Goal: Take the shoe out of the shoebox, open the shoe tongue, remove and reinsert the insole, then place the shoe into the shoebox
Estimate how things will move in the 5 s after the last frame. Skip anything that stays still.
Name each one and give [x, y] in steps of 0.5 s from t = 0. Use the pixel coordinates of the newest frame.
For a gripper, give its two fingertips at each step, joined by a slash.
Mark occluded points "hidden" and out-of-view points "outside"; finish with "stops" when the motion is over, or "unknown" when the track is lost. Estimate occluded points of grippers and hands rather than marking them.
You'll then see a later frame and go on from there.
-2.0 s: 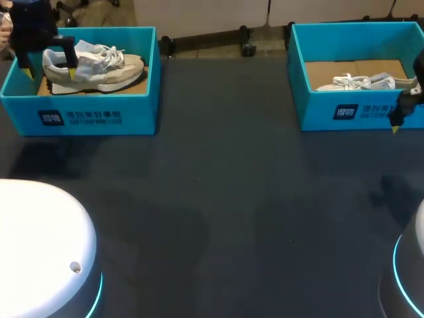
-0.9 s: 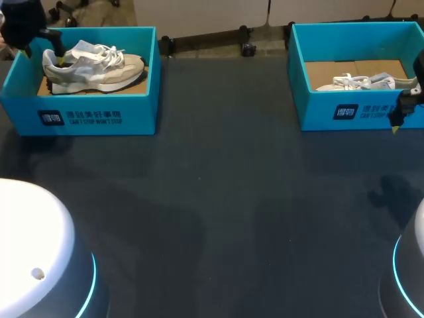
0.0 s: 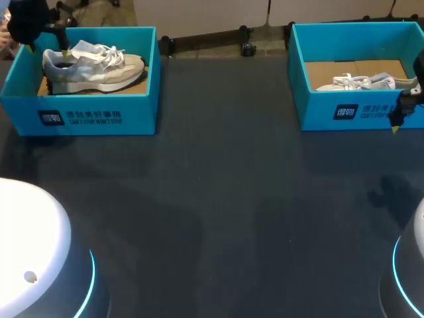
white and beige sneaker: [94, 70] [94, 70] [94, 70] [94, 70] [94, 70] [93, 65] [88, 49] [85, 33] [87, 31] [91, 32] [96, 36]
robot's left gripper: [63, 54]/[34, 50] [56, 51]/[39, 49] [51, 53]/[39, 52] [52, 61]/[38, 60] [54, 65]/[42, 65] [49, 65]/[45, 64] [43, 48]/[39, 47] [39, 30]/[35, 29] [35, 24]/[31, 23] [35, 27]/[30, 26] [45, 29]/[40, 27]

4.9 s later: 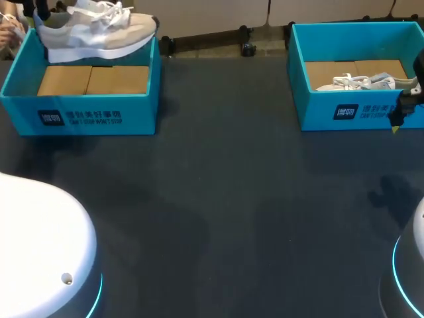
white and beige sneaker: [93, 34] [107, 46] [121, 57] [150, 81] [182, 107] [214, 134] [220, 157] [227, 181] [229, 199] stops
robot's left gripper: [42, 27]/[37, 26] [55, 33]/[50, 32] [61, 46]/[56, 45] [91, 72]/[85, 70] [126, 99]/[121, 97] [149, 124]/[143, 122] [162, 149]/[156, 147] [169, 172]/[164, 170] [170, 191]/[165, 190] [180, 193]/[164, 189] [194, 180]/[157, 178]

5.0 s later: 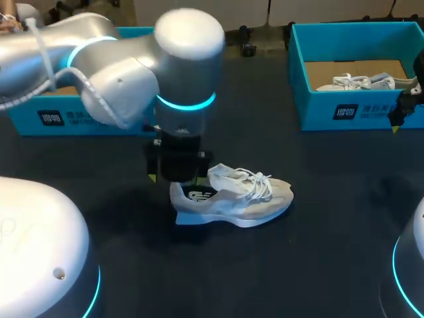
robot's left gripper: [194, 180]/[157, 178] [178, 165]/[140, 171] [176, 165]/[138, 174] [162, 156]/[129, 177] [152, 165]/[127, 192] [141, 167]/[126, 198] [135, 170]/[128, 203] [145, 175]/[144, 206] [151, 182]/[152, 212] [152, 185]/[153, 214] [162, 184]/[164, 213]

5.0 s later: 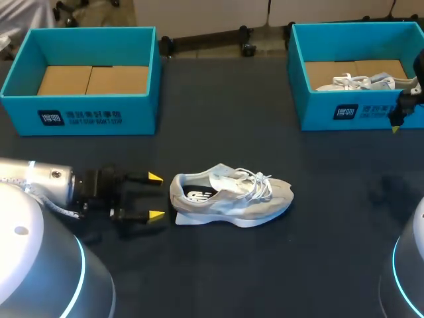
robot's left gripper: [162, 184]/[164, 213] [179, 185]/[181, 213] [187, 187]/[189, 215] [191, 191]/[193, 217] stops
robot's right gripper: [395, 130]/outside [395, 130]/outside [395, 130]/outside [395, 130]/outside [395, 130]/outside [389, 124]/outside [336, 121]/[377, 123] [287, 137]/[328, 137] [242, 161]/[282, 162] [224, 167]/[265, 166] [222, 167]/[261, 165]

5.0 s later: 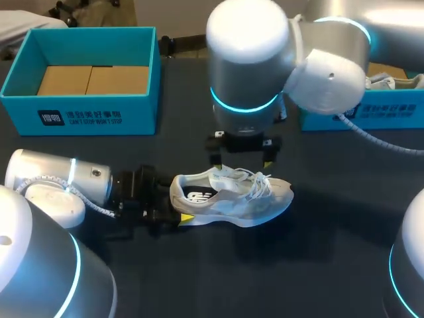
robot's right gripper: [222, 167]/[261, 165] [208, 177]/[246, 169] [201, 183]/[237, 173] [203, 188]/[237, 175] [207, 193]/[239, 179] [219, 190]/[234, 182] [226, 186]/[227, 186] [248, 182]/[249, 182] [271, 184]/[272, 184] [283, 192]/[284, 192] [280, 197]/[301, 197]

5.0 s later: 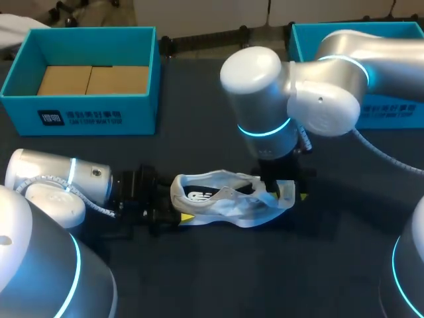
robot's right gripper: [280, 197]/[301, 197] [273, 184]/[307, 184] [267, 166]/[302, 164] [238, 150]/[265, 142] [230, 149]/[231, 149] [215, 161]/[215, 161] [219, 160]/[219, 160] [219, 163]/[219, 163] [210, 175]/[210, 175] [208, 176]/[208, 176] [211, 187]/[211, 187]

